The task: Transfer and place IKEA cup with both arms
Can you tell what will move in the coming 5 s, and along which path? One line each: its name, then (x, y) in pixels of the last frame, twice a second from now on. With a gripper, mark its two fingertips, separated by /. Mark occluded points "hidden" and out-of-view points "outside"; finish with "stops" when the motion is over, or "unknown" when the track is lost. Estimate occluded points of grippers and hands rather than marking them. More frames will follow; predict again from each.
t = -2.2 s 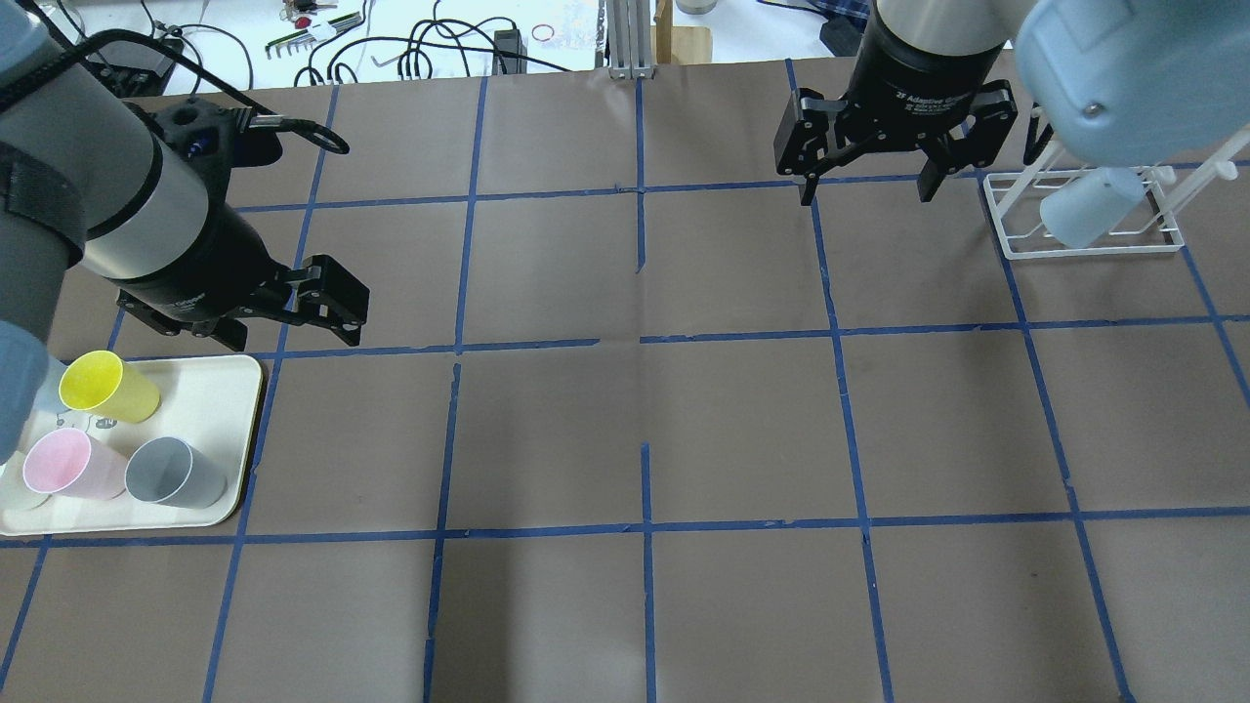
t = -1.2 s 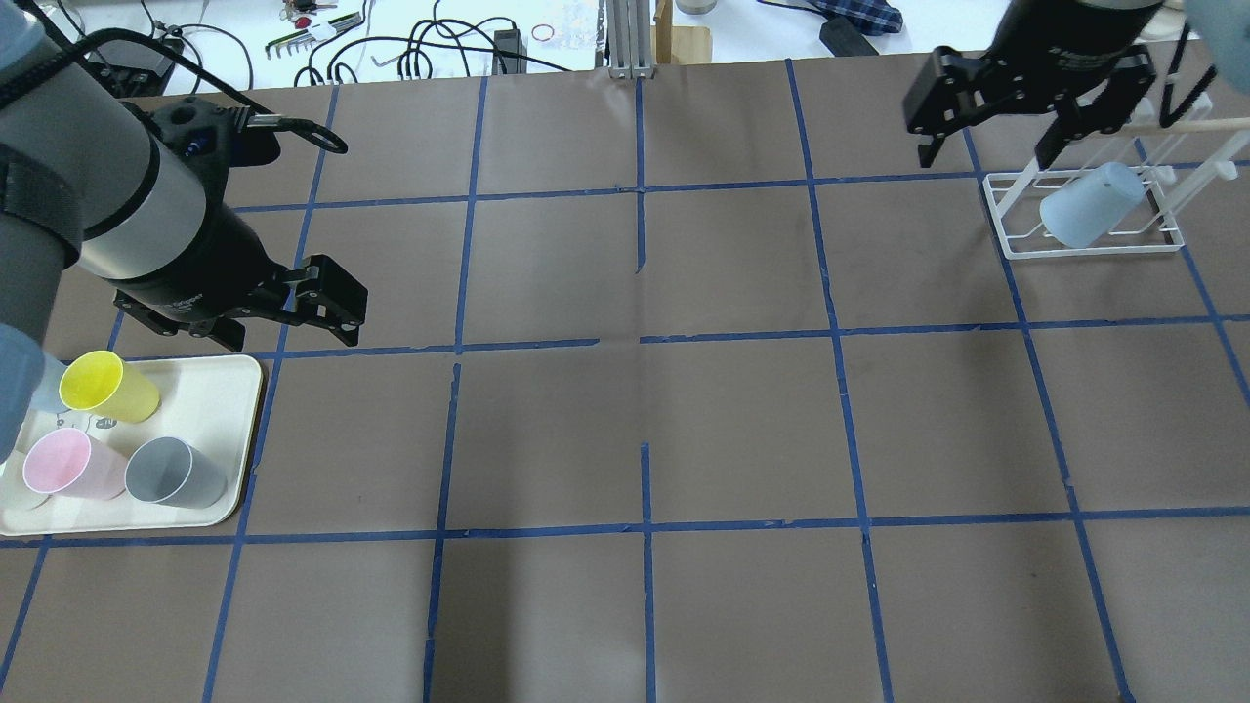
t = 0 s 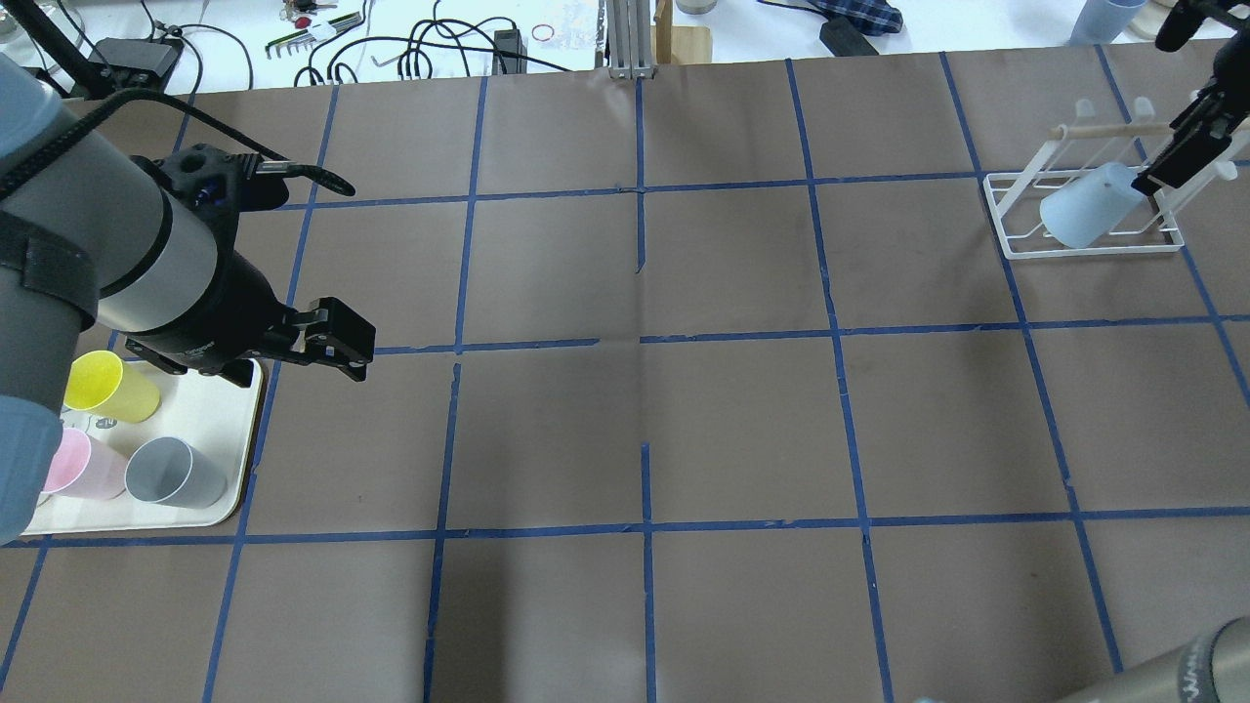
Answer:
light blue cup: (1090, 205) (1088, 204) (1087, 202) (1088, 199) (1093, 191) (1099, 183) (1088, 177) (1064, 171) (1040, 165) (964, 176) (873, 188)
robot's left gripper: (254, 375)/(357, 370) (250, 367)/(354, 360) (242, 362)/(347, 356) (238, 358)/(344, 353) (237, 358)/(343, 353) (241, 361)/(346, 356) (244, 372)/(349, 367) (250, 385)/(353, 380) (256, 399)/(358, 393) (253, 382)/(353, 374) (297, 334)/(380, 305)
robot's right gripper: (1140, 188)/(1175, 133) (1126, 197)/(1137, 135) (1105, 214)/(1112, 155) (1095, 225)/(1101, 168) (1095, 219)/(1101, 168) (1103, 207)/(1109, 164) (1136, 183)/(1143, 137) (1151, 162)/(1159, 112) (1071, 167)/(1092, 135) (970, 166)/(988, 177) (891, 167)/(899, 212)

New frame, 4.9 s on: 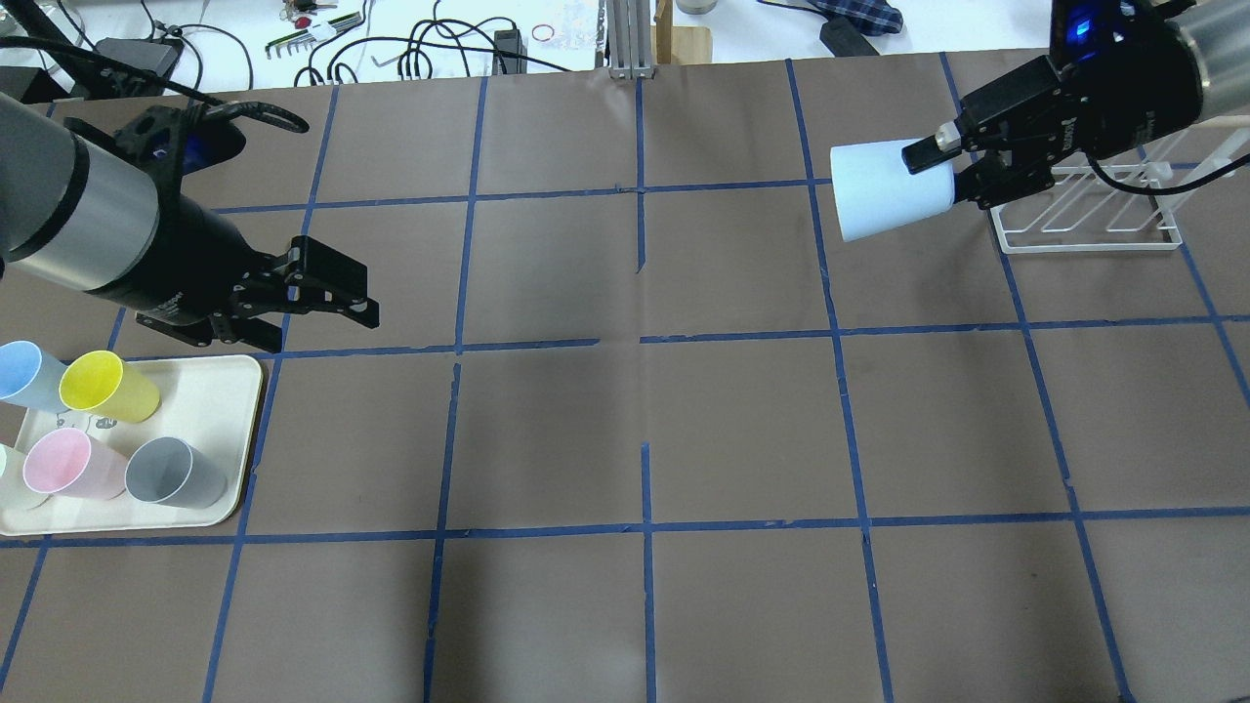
light blue cup: (893, 187) (785, 193) (700, 183) (618, 171) (585, 166) (567, 168) (559, 171) (559, 174) (561, 177) (555, 192) (506, 221)
robot's left gripper: (286, 341)/(373, 317) (349, 291)/(402, 224) (429, 238)/(439, 133) (464, 214)/(443, 91) (487, 190)/(461, 62) (520, 188)/(503, 70) (535, 171)/(526, 97) (539, 142)/(538, 131) (540, 139)/(540, 133) (540, 140)/(539, 134) (496, 182)/(496, 178)
robot's right gripper: (904, 164)/(913, 204) (805, 160)/(813, 223) (673, 141)/(687, 213) (614, 130)/(632, 206) (607, 122)/(624, 201) (577, 131)/(597, 209) (574, 132)/(594, 209) (574, 131)/(594, 209) (574, 130)/(595, 210) (585, 110)/(612, 219) (611, 99)/(634, 208)

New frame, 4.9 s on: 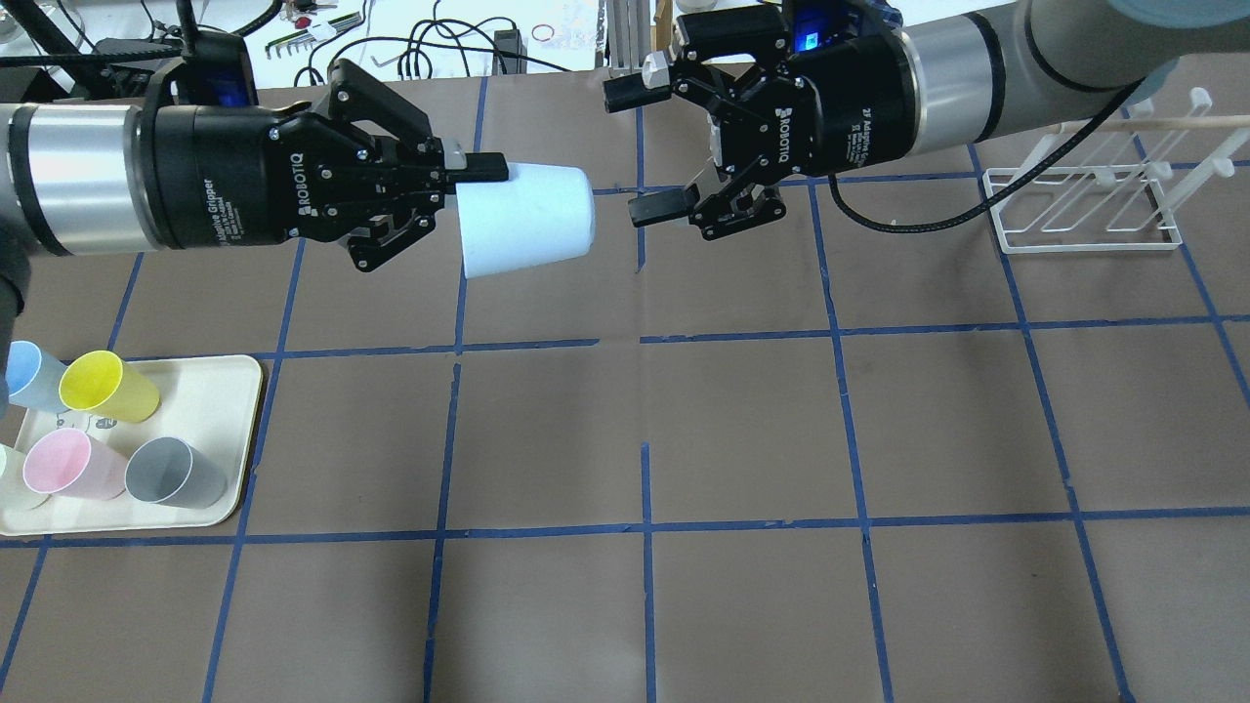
light blue cup: (525, 217) (418, 242) (298, 303) (198, 341) (174, 343) (173, 352) (177, 361) (182, 372) (189, 380) stops
robot's left gripper: (509, 174)/(509, 169) (415, 201)/(417, 197) (313, 274)/(316, 271) (217, 337)/(221, 336) (205, 329)/(209, 329) (191, 344)/(194, 345) (200, 354)/(203, 354) (204, 363)/(207, 364) (208, 373)/(213, 373) (182, 367)/(225, 370) (131, 340)/(209, 339)
robot's right gripper: (601, 100)/(626, 210) (668, 149)/(693, 236) (718, 241)/(751, 283) (795, 291)/(840, 293) (863, 288)/(924, 272) (884, 272)/(964, 251) (841, 251)/(935, 228) (822, 200)/(921, 186) (806, 191)/(905, 186) stops

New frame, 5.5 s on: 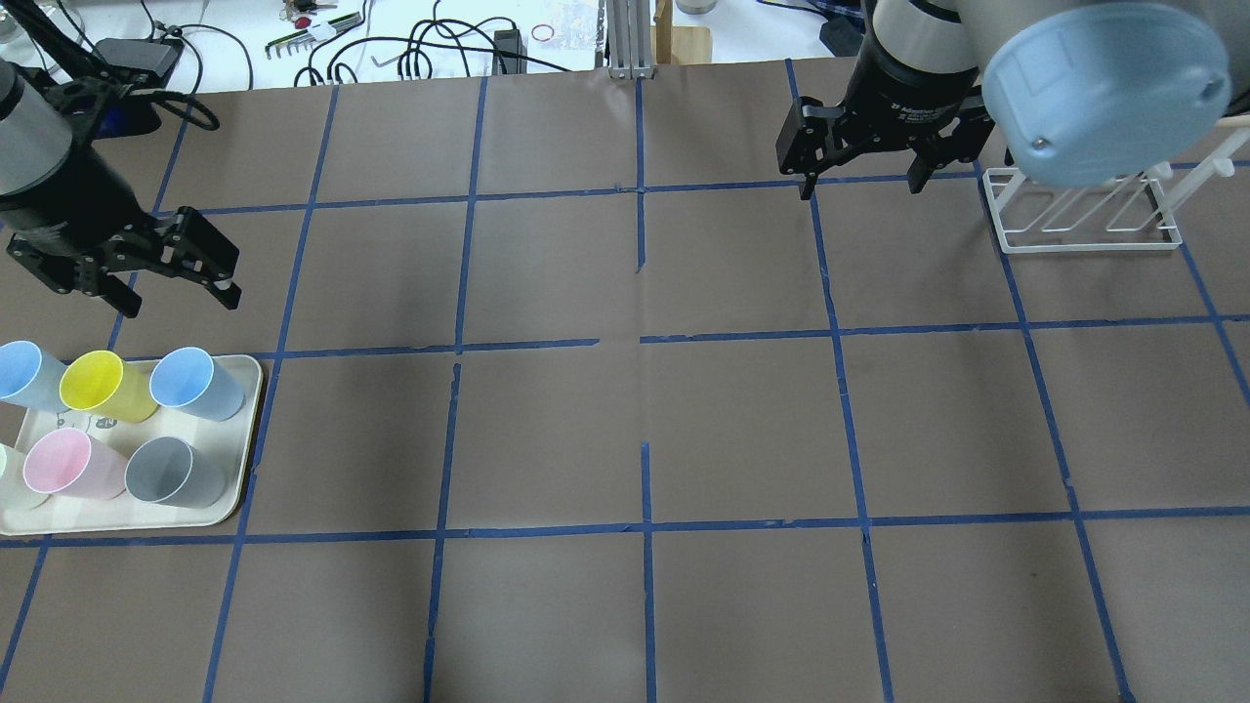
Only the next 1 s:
robot's left gripper: (140, 311)/(232, 303) (216, 302)/(314, 300) (235, 319)/(333, 316)

